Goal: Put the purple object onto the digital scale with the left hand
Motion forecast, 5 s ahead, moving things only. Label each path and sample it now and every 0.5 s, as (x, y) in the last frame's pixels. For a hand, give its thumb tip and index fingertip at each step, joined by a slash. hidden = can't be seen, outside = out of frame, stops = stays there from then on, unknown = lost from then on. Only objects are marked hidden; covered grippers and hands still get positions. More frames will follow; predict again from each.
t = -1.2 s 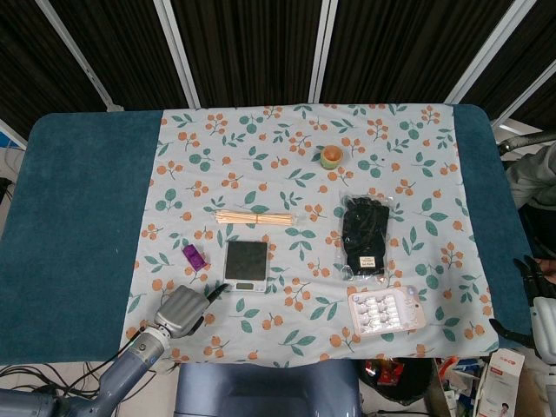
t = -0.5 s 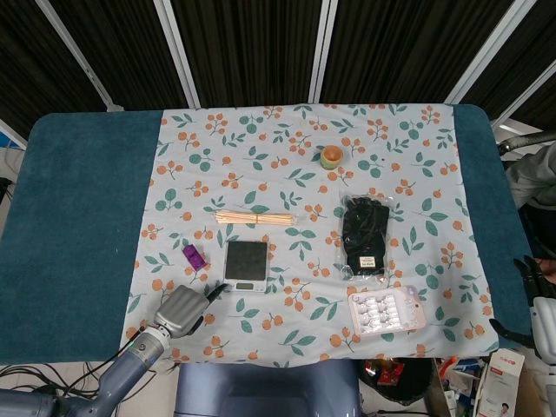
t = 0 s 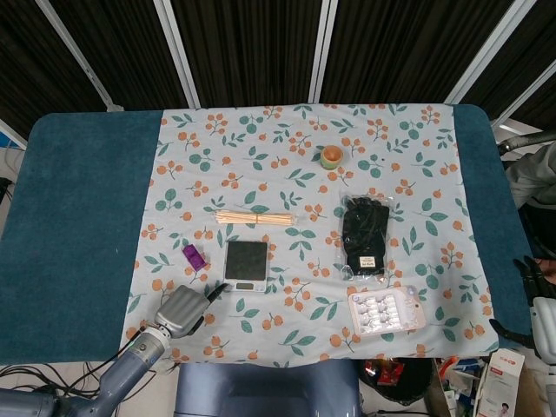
left robot hand: (203, 317)/(228, 284) (203, 317)/(228, 284) (202, 317)/(227, 285) (203, 315)/(228, 284) (204, 315)/(229, 282) (207, 317)/(231, 276) (206, 299)/(227, 249) (186, 274)/(209, 238) (189, 270)/(211, 239) (190, 268)/(210, 242) (191, 266)/(208, 245)

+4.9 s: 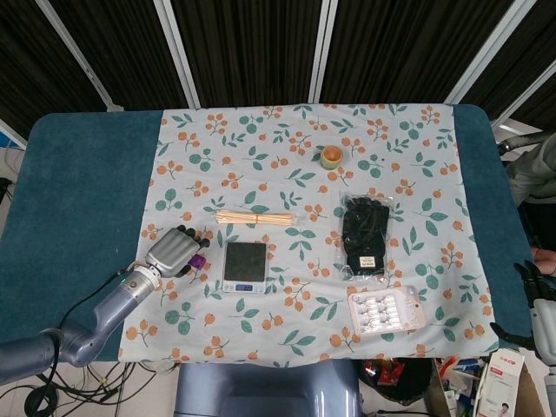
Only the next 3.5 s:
purple block: (192, 259) (192, 257) (214, 256) (235, 258) stops
left robot hand: (190, 267)/(208, 245) (193, 265)/(208, 244) (213, 265)/(227, 242) (233, 268)/(248, 244) (238, 272)/(257, 243) (228, 274)/(251, 231) (150, 279)/(165, 224) (76, 302)/(72, 242)

